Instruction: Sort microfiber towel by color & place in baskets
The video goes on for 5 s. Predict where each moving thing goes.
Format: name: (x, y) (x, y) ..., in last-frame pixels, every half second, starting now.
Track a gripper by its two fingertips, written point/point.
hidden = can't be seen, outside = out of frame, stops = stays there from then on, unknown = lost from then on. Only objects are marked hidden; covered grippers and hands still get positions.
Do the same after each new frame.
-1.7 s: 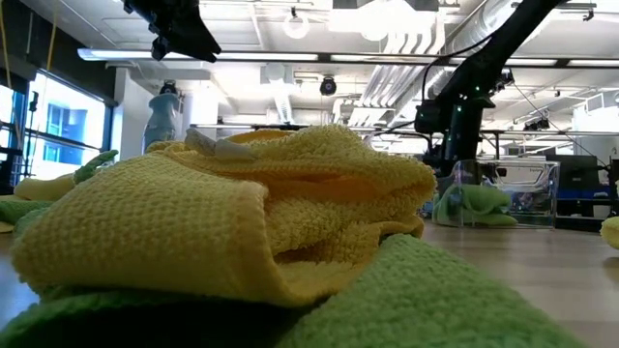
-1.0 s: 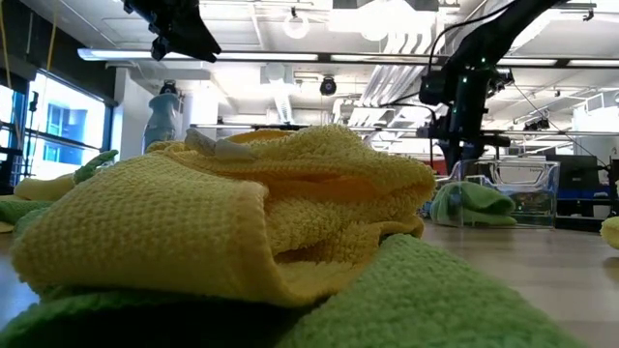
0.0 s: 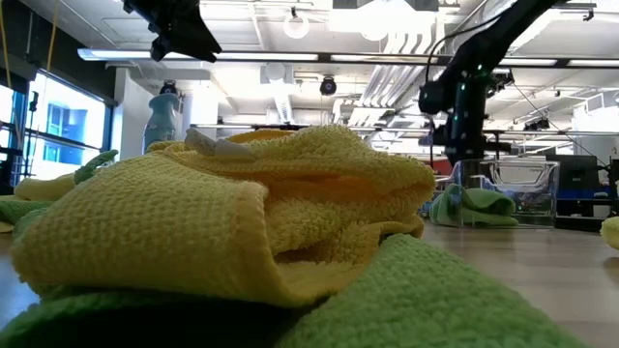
yellow microfiber towel: (73, 190) (73, 190) (73, 190) (73, 190) (73, 190) (73, 190) (72, 192) (93, 170) (166, 117) (282, 63) (327, 97)
robot's left gripper: (217, 59)/(220, 52) (217, 59)/(220, 53) (200, 72)/(202, 67) (187, 73)/(188, 68) (190, 64)/(192, 58) (146, 104)/(148, 102) (97, 168)/(98, 170) (106, 152)/(106, 152) (190, 19)/(190, 19) outside (319, 14)/(319, 14)
robot's right gripper: (458, 187)/(459, 187) (460, 150)/(460, 150) (441, 112)/(441, 112) (419, 67)/(419, 67) (402, 73)/(402, 73) (439, 68)/(439, 68) (444, 62)/(444, 62) (441, 64)/(441, 64) (427, 53)/(428, 57) outside/(386, 14) (407, 55)/(410, 65)

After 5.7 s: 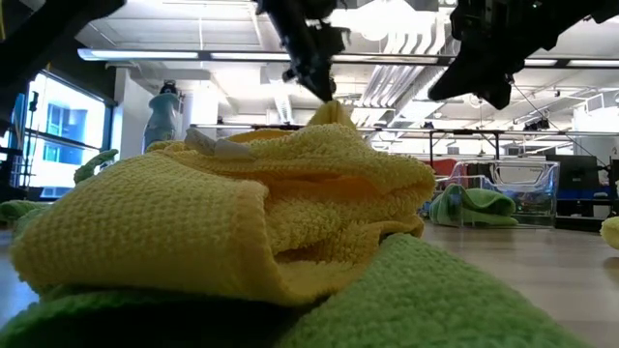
robot's left gripper: (330, 103)/(330, 103) (343, 152)/(343, 152) (344, 185)/(346, 184) (338, 145)/(344, 144) (342, 147)/(352, 142) (334, 195)/(346, 192) (341, 192)/(353, 189) (340, 146)/(351, 141) (336, 90)/(345, 87) (350, 92)/(360, 85) (279, 73)/(284, 57)
robot's right gripper: (431, 97)/(431, 98) (432, 100)/(432, 100) (433, 101)/(433, 101) (434, 102)/(434, 102) (433, 103)/(433, 103) (433, 103)/(433, 103) (433, 102)/(433, 102) (434, 103)/(434, 103) (437, 104)/(437, 104) (440, 103)/(440, 103) (449, 98)/(449, 98)

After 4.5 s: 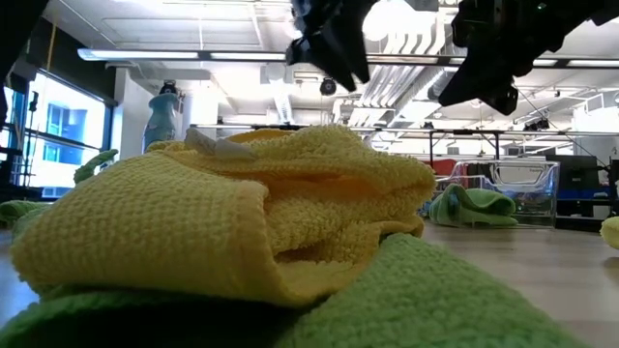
yellow microfiber towel: (613, 232) (613, 232) (613, 232) (613, 232) (612, 233) (610, 234) (579, 155) (445, 119) (347, 95) (327, 122) hidden
robot's left gripper: (350, 92)/(360, 85) (279, 73)/(284, 57) (203, 56)/(199, 37) (167, 47)/(157, 30) (162, 50)/(152, 33) (159, 48)/(149, 31) (159, 48)/(149, 30) (167, 52)/(159, 36) (185, 61)/(183, 51) (187, 65)/(189, 56) (187, 69)/(190, 61)
robot's right gripper: (440, 103)/(440, 103) (449, 98)/(449, 98) (513, 73)/(513, 73) outside outside outside (607, 129)/(608, 130) (443, 37)/(443, 37) (351, 20)/(351, 20) (322, 61)/(322, 61) (303, 130)/(303, 130)

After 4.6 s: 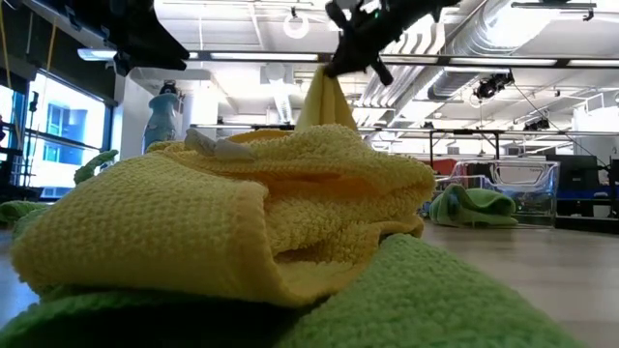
robot's left gripper: (187, 66)/(189, 58) (187, 70)/(190, 61) (186, 71)/(190, 63) (185, 72)/(190, 64) (185, 73)/(190, 65) (184, 73)/(190, 65) (182, 77)/(186, 69) stops
robot's right gripper: (324, 76)/(324, 76) (304, 146)/(304, 146) (320, 187)/(320, 187) (310, 192)/(315, 194) (301, 196)/(312, 203) (301, 165)/(311, 173) (303, 129)/(314, 135) (286, 174)/(295, 178) (280, 184)/(286, 187) (293, 149)/(300, 152) (277, 177)/(278, 178)

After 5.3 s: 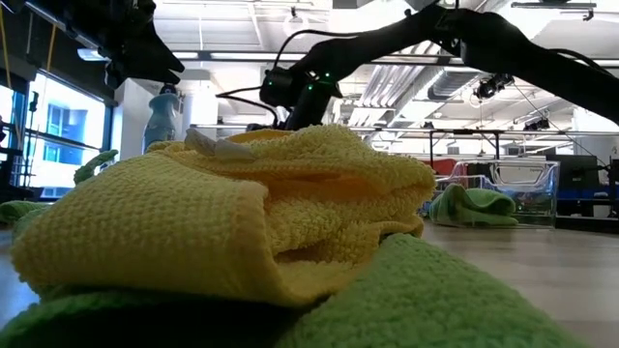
green microfiber towel: (44, 212) (44, 212) (44, 212) (44, 212) (67, 204) (125, 184) (216, 155) (324, 128) (411, 118) (413, 111) (429, 109)
robot's left gripper: (180, 80)/(184, 71) (180, 80)/(184, 71) (175, 87)/(178, 77) (148, 136)/(150, 129) (103, 189)/(101, 188) (110, 199)/(110, 199) (233, 92)/(233, 92) (324, 52)/(324, 52) (392, 21)/(392, 21) (394, 15)/(394, 15) (370, 36)/(376, 28)
robot's right gripper: (277, 188)/(277, 188) (280, 149)/(280, 150) (280, 118)/(280, 118) (320, 99)/(320, 99) (357, 84)/(357, 84) (396, 124)/(396, 124) (415, 103)/(415, 104) (405, 75)/(406, 90) (395, 58)/(396, 75) (398, 76)/(398, 76) (403, 83)/(403, 84)

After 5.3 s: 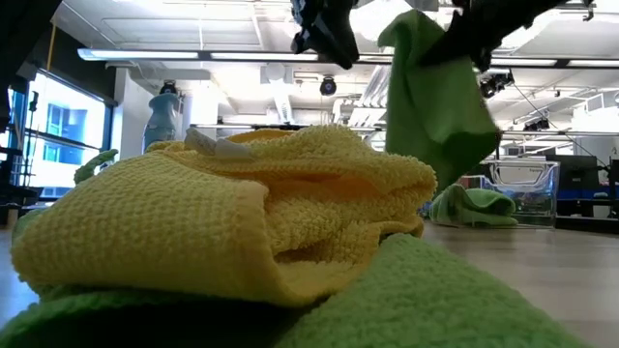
green microfiber towel: (438, 108) (464, 73) (501, 104) (497, 134) (492, 163) (489, 187) (489, 189) stops
robot's left gripper: (348, 67)/(353, 61) (313, 63)/(317, 55) (232, 60)/(234, 50) (198, 68)/(199, 58) (199, 67)/(200, 57) (198, 67)/(200, 57) (198, 67)/(201, 57) (203, 62)/(205, 52) (203, 62)/(205, 52) (204, 65)/(206, 55) (216, 50)/(218, 42)
robot's right gripper: (420, 66)/(420, 66) (449, 35)/(449, 35) (481, 62)/(481, 62) (467, 131)/(467, 131) (469, 170)/(469, 170) (462, 177)/(474, 179) (458, 145)/(470, 150) (469, 190)/(470, 190) (468, 207)/(468, 207) (468, 163)/(468, 163) (464, 141)/(464, 141)

